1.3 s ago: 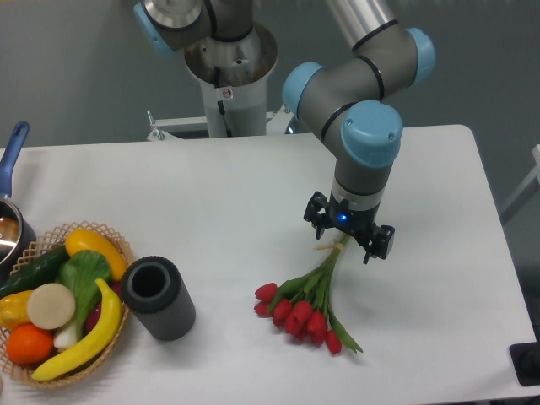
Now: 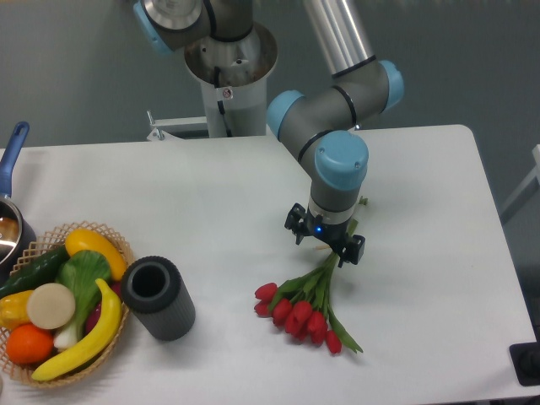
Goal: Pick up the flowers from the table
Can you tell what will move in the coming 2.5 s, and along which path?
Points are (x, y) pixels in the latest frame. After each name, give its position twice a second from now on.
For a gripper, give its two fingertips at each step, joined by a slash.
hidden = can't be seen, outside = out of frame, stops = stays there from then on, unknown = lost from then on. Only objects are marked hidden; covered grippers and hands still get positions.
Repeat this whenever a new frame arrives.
bouquet of red tulips: (314, 292) (314, 292) (314, 292) (314, 293) (321, 293) (339, 285)
black two-finger gripper: (298, 244)/(340, 267) (299, 251)/(341, 274) (303, 260)/(341, 280) (315, 269)/(333, 278) (325, 267)/(336, 272) (344, 255)/(356, 259)

